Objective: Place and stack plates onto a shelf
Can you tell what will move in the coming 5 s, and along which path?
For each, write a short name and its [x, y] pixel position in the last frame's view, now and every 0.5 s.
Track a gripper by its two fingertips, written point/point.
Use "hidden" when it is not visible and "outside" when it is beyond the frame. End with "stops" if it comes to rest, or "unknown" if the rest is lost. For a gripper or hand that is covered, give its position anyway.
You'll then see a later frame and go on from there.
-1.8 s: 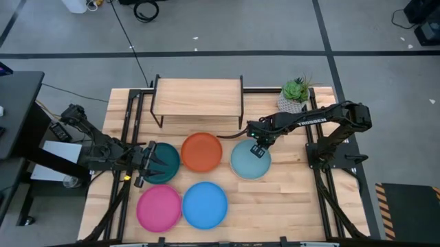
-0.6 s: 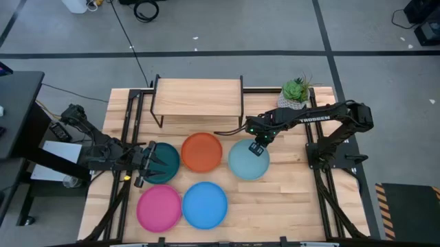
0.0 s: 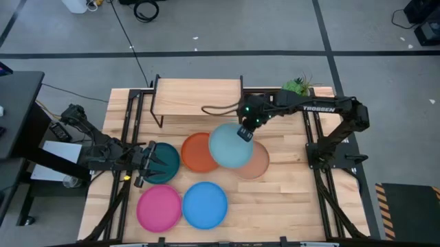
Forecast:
light blue plate: [231, 145] [225, 126] [218, 107] [217, 98] stops
robot's right gripper: [243, 128]/[243, 128] [231, 105]/[231, 104] [227, 92]/[227, 92] [232, 82]/[232, 82] [234, 82]/[234, 82] [233, 85]/[234, 84] [233, 83]/[234, 82] [234, 90]/[235, 89] [245, 99]/[246, 99] [249, 118]/[250, 117] [255, 135]/[256, 132]

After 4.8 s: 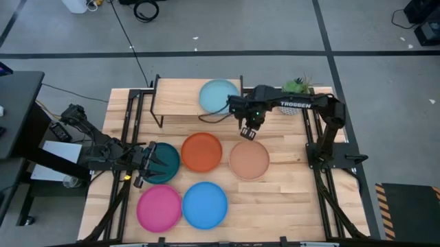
tan plate: [249, 160] [249, 160] [249, 160] [249, 160] [249, 160] [250, 160] [251, 161] [252, 163] [252, 162] [247, 162] [233, 139]
robot's right gripper: [254, 128]/[255, 126] [257, 143]/[259, 139] [259, 148]/[260, 145] [266, 149]/[268, 146] [266, 150]/[268, 147] [266, 149]/[267, 148] [267, 150]/[267, 149] [266, 148]/[266, 147] [266, 147]/[266, 146] [259, 147]/[259, 146] [245, 128]/[245, 128]

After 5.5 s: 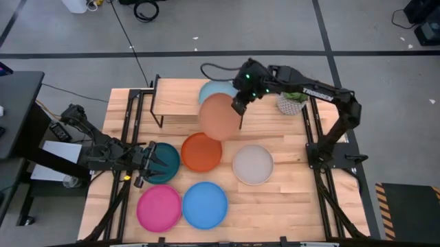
tan plate: [219, 117] [214, 101] [219, 90] [220, 93] [221, 96] stops
robot's right gripper: [234, 101]/[234, 101] [227, 83]/[227, 83] [234, 78]/[234, 78] [234, 82]/[235, 81] [237, 83]/[239, 82] [241, 91]/[243, 89] [244, 93]/[245, 92] [241, 95]/[242, 94] [241, 100]/[242, 99] [259, 122]/[260, 121] [264, 145]/[265, 144]

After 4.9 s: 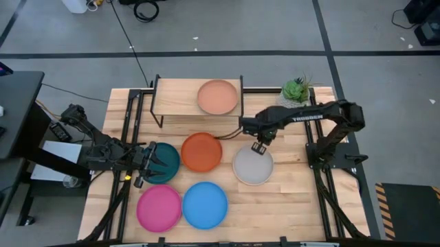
grey plate: [253, 165] [253, 165] [253, 165] [252, 164] [248, 161] [237, 148] [225, 136] [220, 120] [219, 101] [219, 92] [219, 95]
robot's left gripper: [168, 167]/[166, 174] [168, 167]/[166, 174] [168, 167]/[166, 174] [168, 167]/[166, 174] [168, 167]/[166, 174] [168, 167]/[166, 174] [168, 167]/[166, 174] [168, 167]/[166, 174] [168, 166]/[166, 173] [168, 166]/[166, 173] [169, 157]/[168, 163]
robot's right gripper: [265, 141]/[266, 139] [263, 149]/[264, 148] [262, 149]/[264, 146] [263, 149]/[263, 148] [260, 147]/[260, 147] [257, 146]/[258, 146] [239, 130]/[239, 130] [233, 91]/[234, 91] [233, 82]/[233, 82] [233, 82]/[234, 81] [237, 78]/[240, 76]

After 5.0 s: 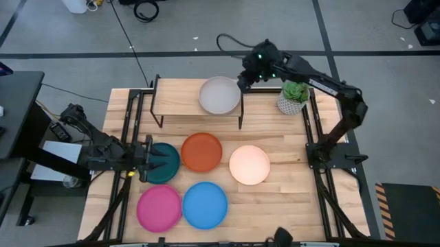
pale peach plate: [250, 165] [250, 165] [250, 165] [252, 160] [254, 156] [252, 156] [249, 160] [246, 163] [246, 163] [247, 164] [246, 167]
robot's right gripper: [237, 78]/[240, 76] [241, 119]/[242, 115] [254, 146]/[256, 143] [257, 152]/[259, 149] [258, 149]/[260, 146] [259, 150]/[260, 148] [257, 150]/[258, 148] [256, 149]/[257, 147] [255, 150]/[258, 145] [256, 150]/[257, 148] [254, 151]/[254, 150]

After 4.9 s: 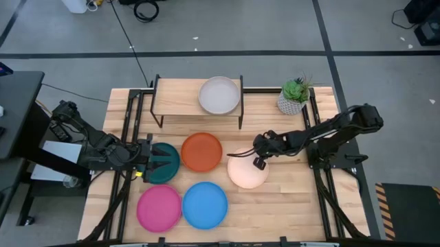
pale peach plate: [248, 168] [234, 158] [216, 120] [214, 93] [219, 91] [220, 95] stops
robot's left gripper: [171, 156]/[171, 162] [171, 156]/[171, 162] [171, 153]/[171, 159] [171, 158]/[171, 164] [171, 158]/[171, 164] [171, 158]/[171, 164] [168, 158]/[167, 164] [168, 161]/[166, 168] [171, 161]/[171, 167] [180, 165]/[180, 172] [184, 164]/[184, 171]
robot's right gripper: [255, 151]/[255, 150] [241, 142]/[241, 142] [225, 96]/[225, 96] [225, 78]/[226, 77] [232, 76]/[232, 75] [232, 76]/[235, 74] [236, 88]/[238, 84] [232, 120]/[233, 115] [233, 136]/[234, 132] [234, 141]/[235, 137] [235, 141]/[235, 137]

